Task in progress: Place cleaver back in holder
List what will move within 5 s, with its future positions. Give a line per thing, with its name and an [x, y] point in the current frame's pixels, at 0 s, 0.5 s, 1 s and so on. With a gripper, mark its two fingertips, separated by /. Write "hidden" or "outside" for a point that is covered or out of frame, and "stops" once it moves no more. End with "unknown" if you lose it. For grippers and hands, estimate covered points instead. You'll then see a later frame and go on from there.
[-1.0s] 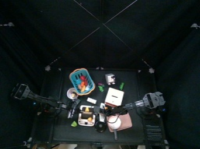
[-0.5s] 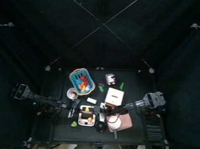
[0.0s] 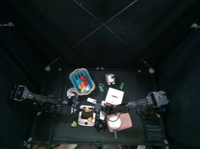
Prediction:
toy cleaver: [87, 109] [91, 104] [96, 93] [104, 84] [108, 80] stops
left gripper: [82, 111]/[83, 101] [82, 105]/[82, 95] [83, 100]/[81, 91] stops
right gripper: [92, 111]/[92, 109] [95, 106]/[96, 105] [99, 96]/[100, 95] [106, 87]/[107, 85] [109, 82]/[110, 81] [110, 81]/[110, 79] [111, 80]/[111, 78] stops

